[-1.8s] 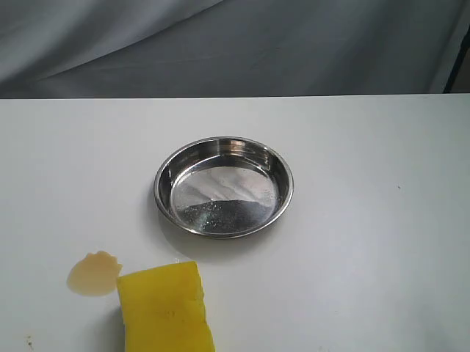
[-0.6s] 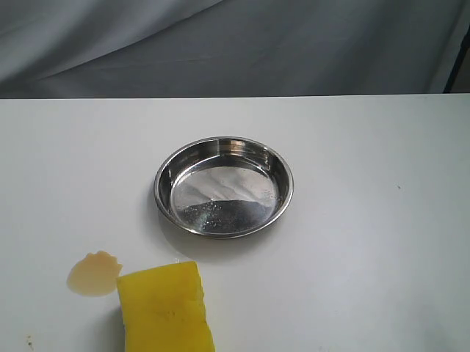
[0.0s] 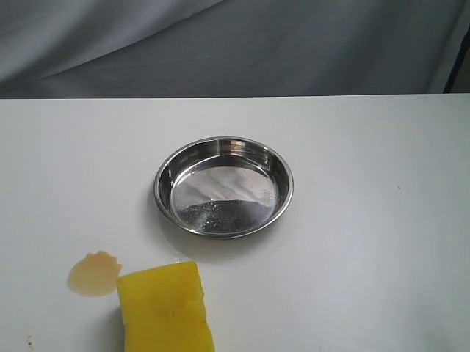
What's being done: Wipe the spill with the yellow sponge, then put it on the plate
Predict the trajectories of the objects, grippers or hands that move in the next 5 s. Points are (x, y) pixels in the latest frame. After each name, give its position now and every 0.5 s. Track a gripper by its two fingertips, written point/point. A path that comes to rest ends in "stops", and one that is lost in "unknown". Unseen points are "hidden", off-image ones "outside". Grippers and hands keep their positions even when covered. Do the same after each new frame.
robot's left gripper: outside outside outside (114, 219)/(114, 219) (131, 252)/(133, 255) (117, 233)/(150, 282) (128, 237)/(164, 282) (132, 277)/(165, 321) (135, 276)/(162, 325) (140, 286)/(155, 311) (147, 296)/(148, 298)

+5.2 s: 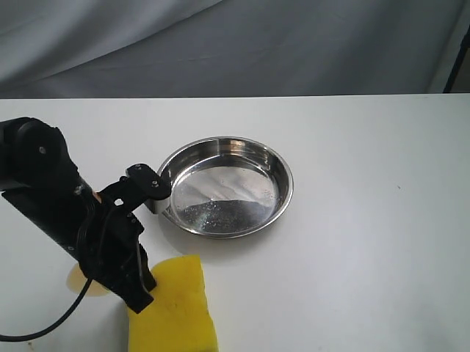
yellow sponge: (170, 312) (164, 311) (139, 297) (137, 274) (114, 261) (103, 263) (106, 268) (105, 270) (103, 271) (99, 272) (41, 268)
robot's left gripper: (150, 290)/(151, 291) (142, 294)/(143, 296) (121, 273)/(122, 275) (121, 247)/(122, 248) (94, 242)/(94, 243) (74, 246)/(75, 247) (76, 228)/(82, 237) (63, 208)/(90, 246) (101, 241)/(130, 274) (106, 259)/(109, 264) (54, 253)/(57, 258)

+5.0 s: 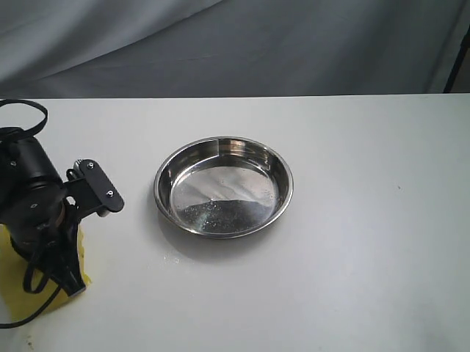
yellow sponge: (41, 268) (59, 276) (110, 279) (131, 268) (137, 297) (115, 285) (76, 252) (94, 268) (153, 316) (125, 304) (68, 258)
robot's left gripper: (54, 253)/(57, 258) (79, 268)/(81, 273) (137, 290)/(138, 293) (140, 238)/(142, 242) (149, 285)/(150, 289) (121, 278)/(122, 282) (83, 235)/(85, 238) (108, 268)/(109, 271) (174, 313)/(175, 316) (138, 307)/(139, 311) (76, 232)/(77, 235)

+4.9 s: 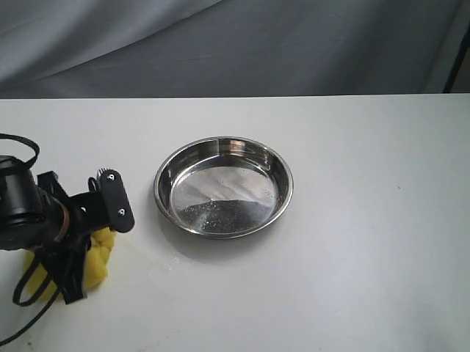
yellow sponge: (69, 261) (64, 245) (98, 264) (132, 282) (158, 330) (209, 314) (173, 341) (130, 311) (24, 261) hidden hidden
robot's left gripper: (85, 246)/(86, 249) (78, 229)/(80, 232) (110, 247)/(111, 249) (155, 297)/(155, 301) outside outside outside (161, 337)/(161, 340) (22, 258)/(23, 260) outside outside

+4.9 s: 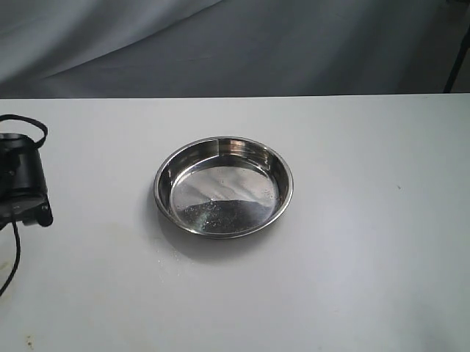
yellow sponge: hidden hidden (4, 254) (31, 260) (68, 267) (120, 296) (147, 271) (166, 232) (219, 151) (232, 147) (232, 164)
robot's left gripper: outside outside (23, 267)/(22, 270) (60, 270)/(60, 273) (105, 280)/(104, 283) (163, 326)/(162, 330) (208, 341)/(207, 345) (194, 254)/(194, 257) (229, 118)/(231, 120) (231, 146)/(234, 149) (209, 140)/(243, 168)

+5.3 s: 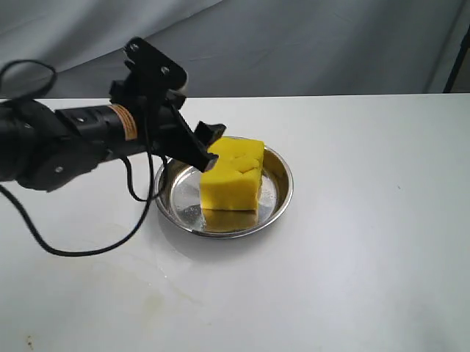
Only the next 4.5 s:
robot's left gripper: (189, 106)/(227, 135) (122, 77)/(123, 77) (39, 103)/(39, 103) outside outside outside outside outside outside outside

